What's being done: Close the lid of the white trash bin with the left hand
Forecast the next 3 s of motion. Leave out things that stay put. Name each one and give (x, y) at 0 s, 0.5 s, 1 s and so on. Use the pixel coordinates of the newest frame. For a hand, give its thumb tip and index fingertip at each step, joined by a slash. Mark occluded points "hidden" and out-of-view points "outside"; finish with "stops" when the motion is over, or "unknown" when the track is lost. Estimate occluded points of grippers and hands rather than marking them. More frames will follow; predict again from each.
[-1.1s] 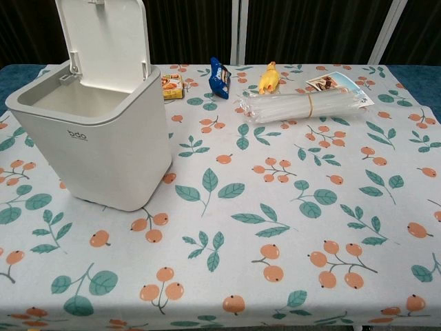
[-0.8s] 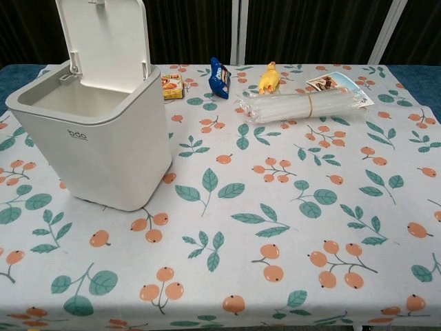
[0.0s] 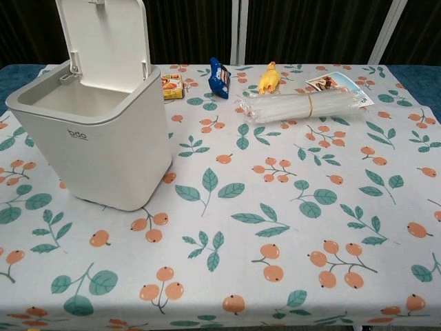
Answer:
white trash bin lid: (105, 41) (104, 41) (101, 40) (91, 54) (84, 79) (83, 87) (83, 88)
blue snack bag: (219, 79) (219, 79) (219, 79) (215, 80) (207, 81) stops
left black robot hand: outside (0, 37)/(51, 12) (0, 70)/(66, 41) (3, 90)/(55, 59) (9, 114)/(55, 82) (15, 125)/(58, 94) (19, 128)/(60, 97)

